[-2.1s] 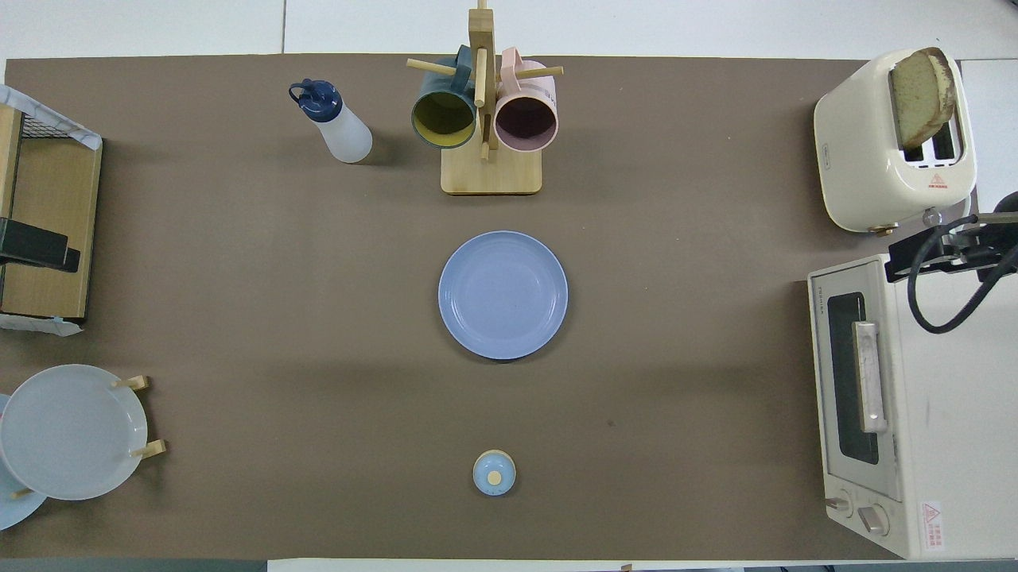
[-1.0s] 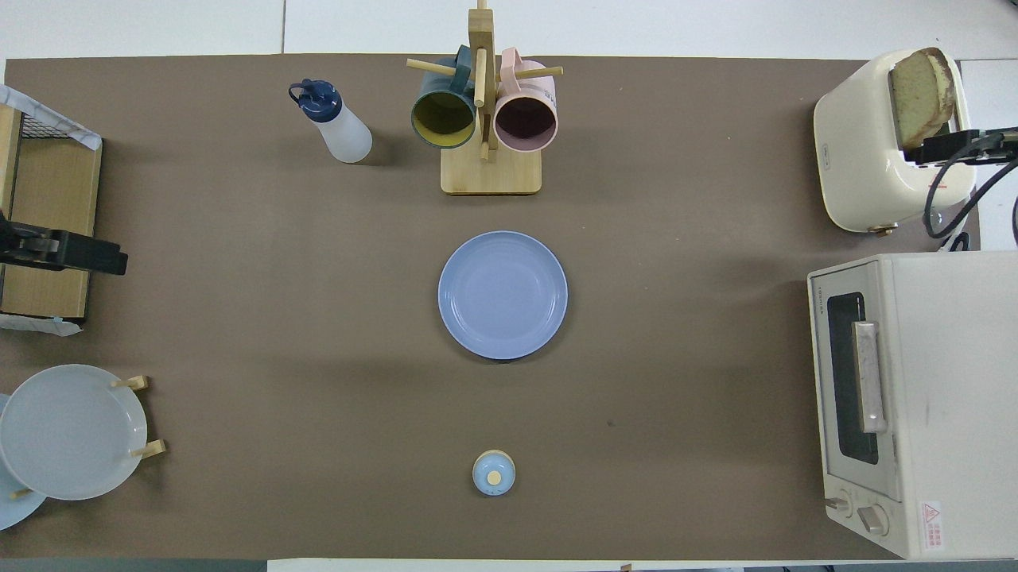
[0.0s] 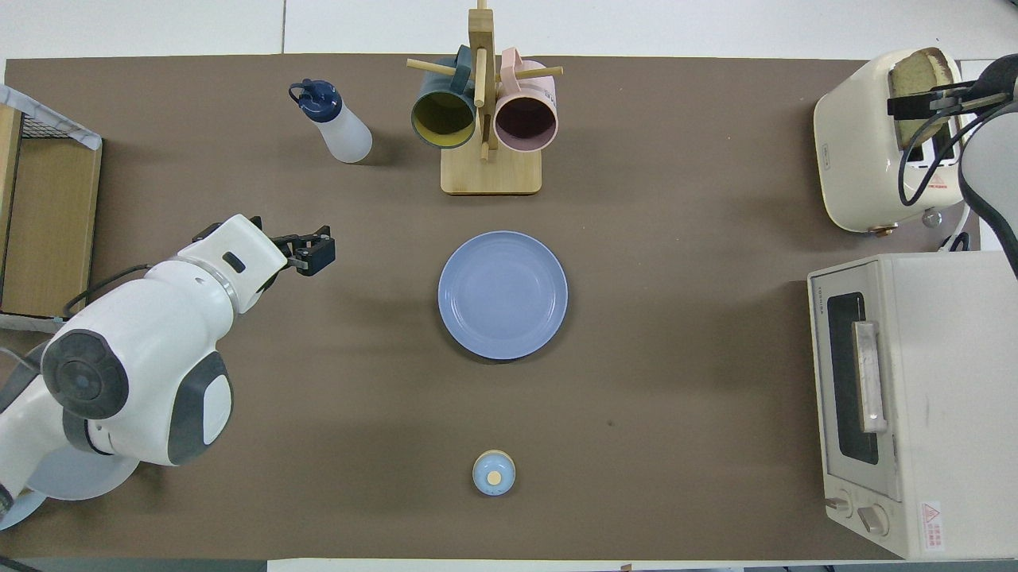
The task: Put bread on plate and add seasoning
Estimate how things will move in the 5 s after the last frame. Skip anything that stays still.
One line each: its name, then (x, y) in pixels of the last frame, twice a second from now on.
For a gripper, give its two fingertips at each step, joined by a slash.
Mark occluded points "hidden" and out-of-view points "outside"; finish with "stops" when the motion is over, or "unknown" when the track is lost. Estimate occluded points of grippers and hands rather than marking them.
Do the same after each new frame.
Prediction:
slice of bread: (921, 100) (929, 97) (896, 92) (756, 122) (582, 202) (543, 230) (490, 267) (499, 276) (510, 281) (514, 283) (525, 286)
seasoning bottle with blue cap: (336, 124) (336, 124) (336, 124) (336, 124) (336, 124) (336, 124) (336, 124) (336, 124) (336, 112) (340, 113) (323, 101)
robot's left gripper: (323, 227)/(259, 220) (357, 218)/(299, 211) (363, 186)/(307, 187) (368, 155)/(312, 159) (368, 136)/(312, 139) (369, 126)/(312, 129) (362, 121)/(305, 125) (374, 128)/(320, 133) (376, 110)/(321, 116) (368, 112)/(334, 114) (337, 115)/(299, 112)
robot's right gripper: (950, 92)/(892, 105) (947, 113)/(938, 117) (961, 86)/(954, 90) (759, 135)/(751, 137) (587, 221)/(581, 221) (511, 270)/(505, 270) (497, 290)/(491, 290) (509, 297)/(503, 297) (535, 302)/(507, 302) (557, 285)/(499, 282) (628, 239)/(563, 229)

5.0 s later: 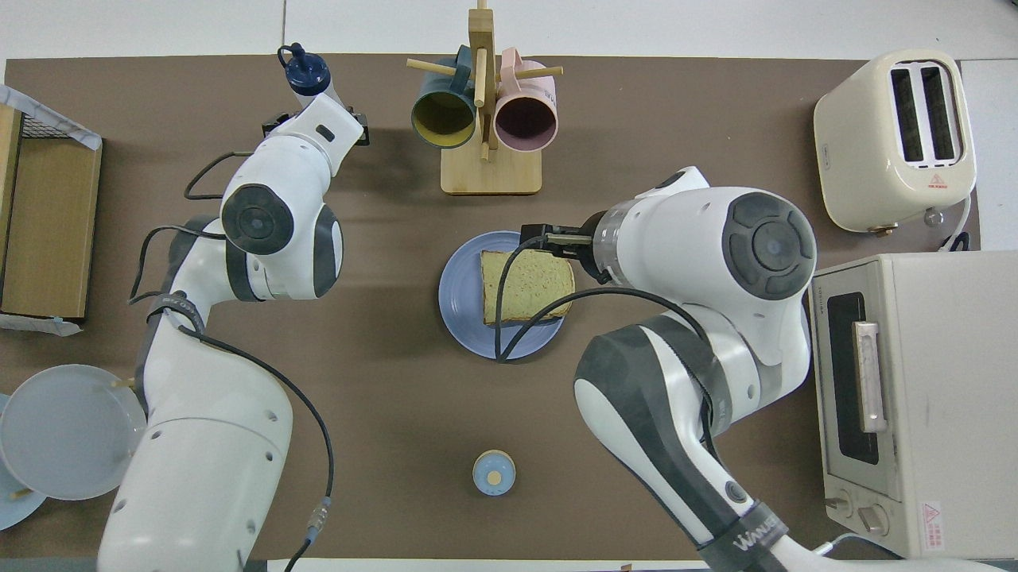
seasoning bottle with blue cap: (321, 100) (273, 151) (329, 271) (386, 374) stops
robot's left gripper: (332, 120)/(295, 116) (272, 231)/(245, 202) (339, 361)/(328, 321) (369, 405)/(363, 364) stops
robot's right gripper: (642, 234)/(576, 223) (860, 248)/(778, 238) (924, 289)/(836, 282) (959, 275)/(872, 269) (967, 274)/(879, 267) (819, 294)/(744, 288) (530, 332)/(449, 311) (450, 358)/(409, 350) (483, 335)/(443, 331) (483, 353)/(449, 350) (473, 365)/(441, 363)

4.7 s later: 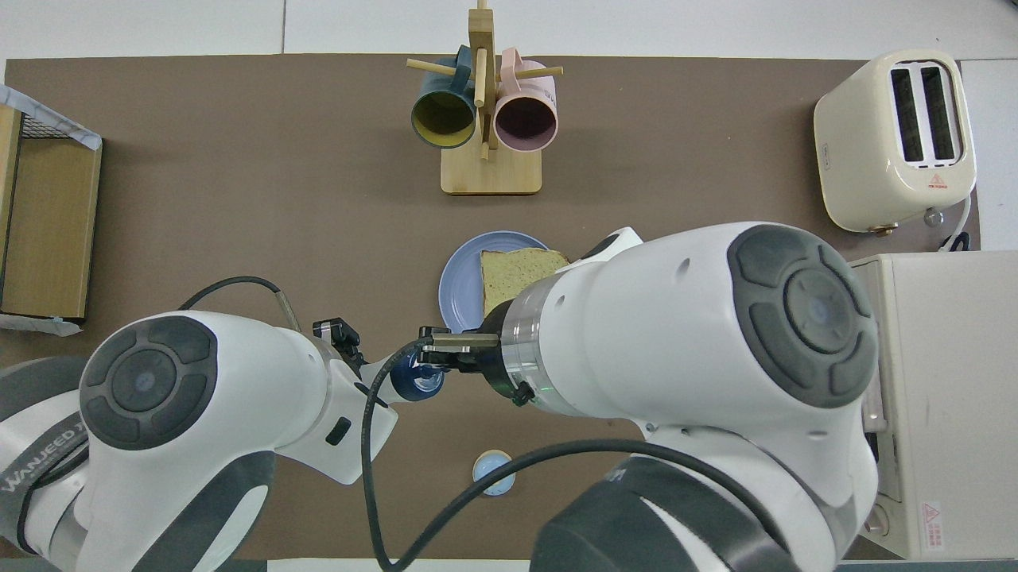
seasoning bottle with blue cap: (383, 378) (383, 378) (383, 378) (386, 377) (378, 374) (390, 333) (454, 312) (428, 314) (411, 301) (400, 287) (399, 271)
robot's left gripper: (368, 409)/(362, 367) (368, 409)/(362, 367) (369, 407)/(363, 365) (371, 405)/(365, 364) (364, 404)/(358, 363) (351, 355)/(344, 316) (399, 336)/(397, 300) (398, 333)/(398, 297) (367, 319)/(371, 284) (367, 295)/(375, 258) (375, 277)/(385, 241)
robot's right gripper: (479, 358)/(447, 356) (470, 365)/(444, 363) (465, 360)/(456, 359) (503, 304)/(499, 302) (661, 276)/(610, 271) (968, 256)/(887, 252) (927, 258)/(843, 263) (943, 264)/(855, 270) (982, 258)/(893, 258) stops

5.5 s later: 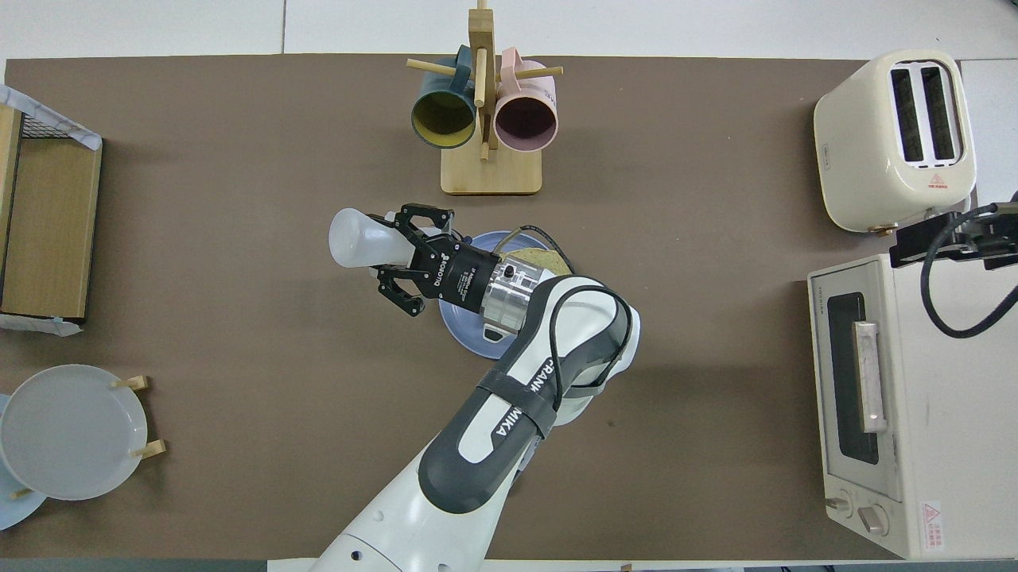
seasoning bottle with blue cap: (390, 248) (392, 252) (399, 259) (409, 272) (366, 261) (292, 199) (249, 122) (243, 110) (287, 128) (313, 136) (324, 140)
robot's left gripper: (355, 252)/(365, 217) (402, 287)/(416, 253) (349, 250)/(359, 216) (391, 282)/(403, 249) (342, 283)/(341, 245) (264, 244)/(240, 206) (259, 171)/(220, 148) (276, 133)/(237, 125) (325, 140)/(292, 133) (346, 141)/(315, 134) (348, 143)/(319, 136)

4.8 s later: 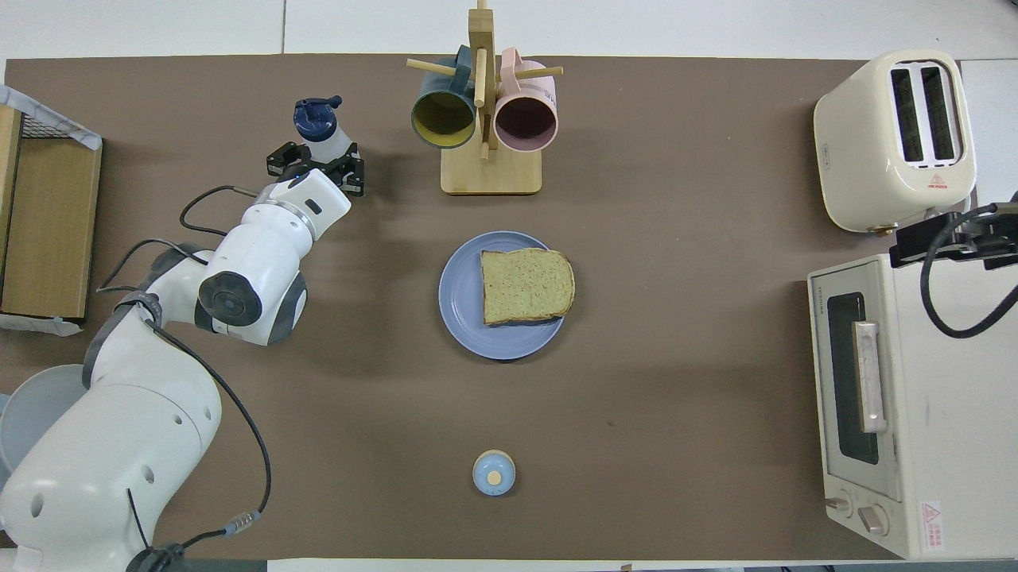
robot's left gripper: (351, 143)/(321, 136) (346, 143)/(317, 136) (348, 153)/(293, 141) (346, 172)/(292, 160) (346, 209)/(288, 196) (359, 228)/(292, 218) (223, 224)/(139, 206) (77, 253)/outside (70, 246)/outside (67, 246)/outside (87, 247)/(3, 257)

